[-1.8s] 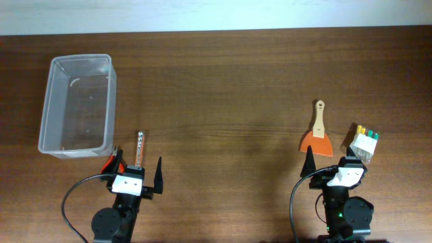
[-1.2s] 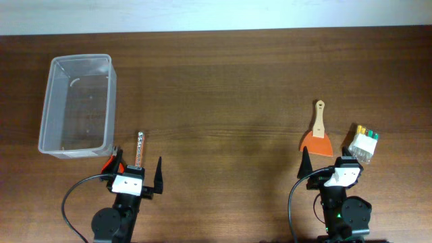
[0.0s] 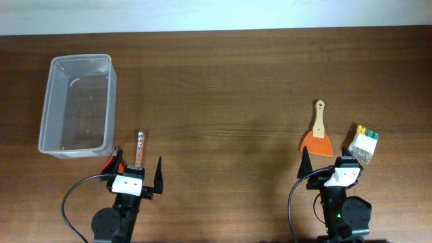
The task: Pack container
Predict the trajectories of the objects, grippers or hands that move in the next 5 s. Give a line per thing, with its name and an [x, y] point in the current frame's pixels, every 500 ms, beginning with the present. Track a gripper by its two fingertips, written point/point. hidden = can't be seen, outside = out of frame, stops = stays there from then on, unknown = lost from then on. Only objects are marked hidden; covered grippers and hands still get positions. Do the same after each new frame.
robot's left gripper: [123, 150]/[159, 157] [123, 150]/[159, 157] [123, 150]/[159, 157] [123, 150]/[159, 157] [120, 152]/[156, 155] [113, 148]/[149, 148] stops
robot's right gripper: [306, 148]/[341, 148] [305, 148]/[341, 148] [305, 148]/[341, 148] [305, 148]/[340, 148] [301, 149]/[334, 148] [296, 139]/[329, 138] [295, 135]/[327, 134] stops

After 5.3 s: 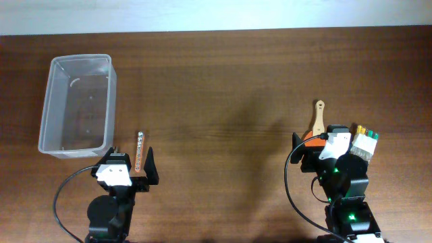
robot's left gripper: [113, 148]/[149, 148] [113, 148]/[149, 148] [113, 148]/[149, 148] [107, 140]/[145, 139] [112, 129]/[149, 128] [112, 137]/[149, 132] [83, 129]/[117, 111] [82, 146]/[93, 112] [80, 168]/[81, 134] [78, 167]/[77, 138] [82, 168]/[83, 144]
robot's right gripper: [295, 135]/[328, 134] [295, 135]/[327, 134] [295, 135]/[327, 134] [297, 119]/[332, 117] [297, 105]/[333, 103] [294, 121]/[328, 119] [294, 111]/[328, 110] stops

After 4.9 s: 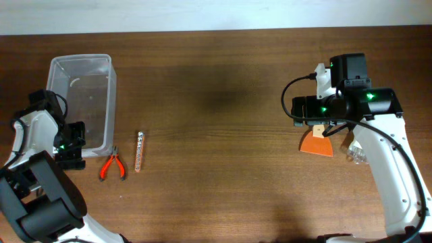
clear plastic container: [78, 106] [78, 104] [79, 101] [81, 97] [132, 69] [229, 91] [227, 105] [228, 113] [228, 116] [226, 120] [225, 124]
robot's left gripper: [82, 169]/[82, 142] [86, 159]/[86, 148] [88, 152]/[88, 151] [89, 146]/[89, 145] [109, 91]/[109, 90] [174, 95]/[174, 95] [173, 113]/[173, 113] [178, 121]/[178, 121] [173, 128]/[177, 128] [163, 126]/[181, 127] [139, 84]/[174, 91]
robot's right gripper: [293, 113]/[327, 111] [293, 113]/[327, 111] [293, 113]/[327, 111] [293, 113]/[327, 111] [326, 103]/[365, 108] [349, 105]/[389, 116] stops

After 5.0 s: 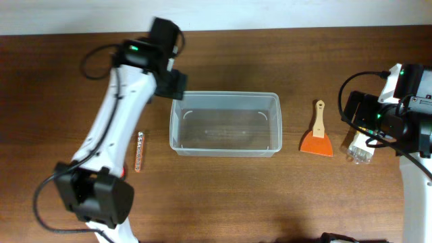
orange socket rail: [140, 151] [140, 151] [140, 151] [140, 151] [140, 151] [142, 151] [143, 122] [173, 111] [213, 124] [212, 132] [212, 132]
robot's left gripper: [139, 84]/[174, 91] [104, 118]/[141, 118] [121, 139]/[153, 139] [126, 149]/[157, 150] [134, 149]/[158, 150] [144, 151]/[147, 151] [143, 139]/[147, 140] [197, 93]/[200, 96] [217, 124]/[219, 127] [209, 106]/[217, 124] [111, 91]/[149, 107]

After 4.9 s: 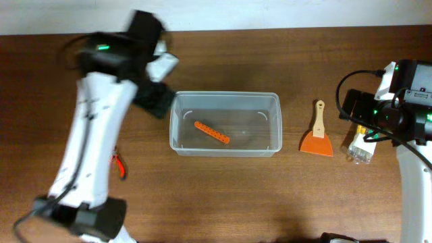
red-handled pliers: [113, 165] [113, 165] [113, 165] [111, 165] [109, 165] [110, 165] [115, 166] [119, 166] [120, 113] hidden hidden
robot's left gripper: [130, 89]/[164, 108] [82, 146]/[124, 151] [102, 169]/[134, 161] [107, 173]/[137, 165] [108, 167]/[137, 160] [116, 163]/[143, 160] [124, 169]/[135, 168] [129, 169]/[131, 169] [128, 120]/[130, 120] [206, 111]/[207, 113] [208, 130]/[210, 135]

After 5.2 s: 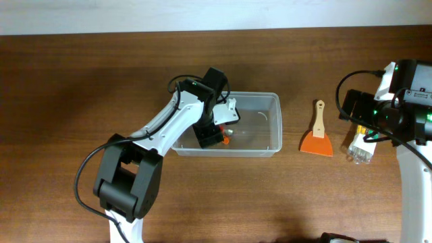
robot's left gripper: [203, 119]/[213, 144] [153, 68]/[183, 90] [72, 82]/[111, 81] [69, 81]/[108, 80] stops
robot's right gripper: [345, 105]/[384, 116] [348, 96]/[389, 107] [319, 80]/[355, 87] [306, 97]/[337, 105] [304, 111]/[332, 120] [301, 123]/[329, 129] [307, 122]/[328, 125] [313, 123]/[321, 124] [316, 122]/[318, 123] [315, 122]/[318, 123] [318, 114]/[321, 115]

